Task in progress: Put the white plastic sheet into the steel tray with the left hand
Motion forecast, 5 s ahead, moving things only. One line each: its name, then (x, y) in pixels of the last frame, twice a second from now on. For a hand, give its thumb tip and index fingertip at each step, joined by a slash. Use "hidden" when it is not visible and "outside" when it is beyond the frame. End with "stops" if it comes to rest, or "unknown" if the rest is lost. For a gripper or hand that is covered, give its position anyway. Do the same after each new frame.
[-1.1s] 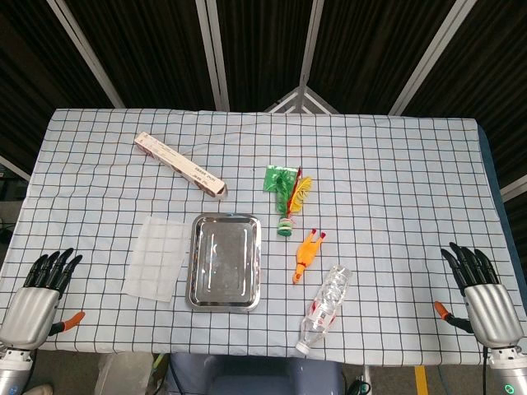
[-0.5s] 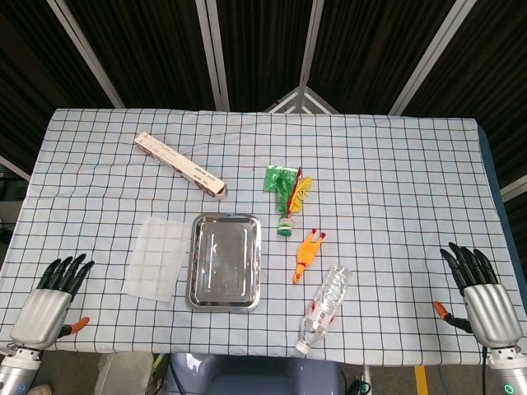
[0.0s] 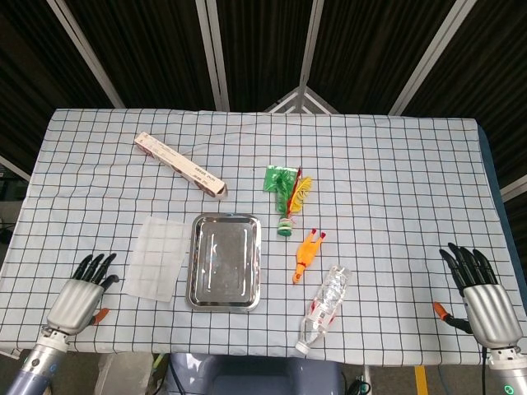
white plastic sheet: (157, 258) (158, 258) (159, 258) (160, 257) (160, 256) (161, 254) (178, 246) (223, 253) (229, 259) (225, 259) (223, 260)
left robot hand: (108, 309)/(118, 280) (123, 297)/(133, 270) (131, 295)/(141, 269) (134, 295)/(144, 271) (135, 290)/(142, 274) (138, 277)/(140, 274) (151, 248)/(152, 245) (190, 231)/(193, 228) (207, 269)/(210, 266) (200, 282)/(209, 263) (194, 292)/(215, 247)

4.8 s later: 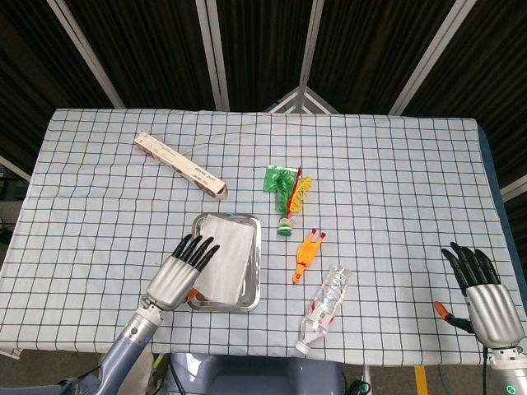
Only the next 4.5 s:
left robot hand: (198, 289)/(218, 246) (188, 296)/(209, 248) (174, 290)/(195, 255) (156, 291)/(178, 262) (187, 293)/(211, 272) (205, 298)/(229, 279) (205, 302)/(229, 283) (211, 304)/(235, 283) (205, 304)/(231, 274) (149, 290)/(165, 236)

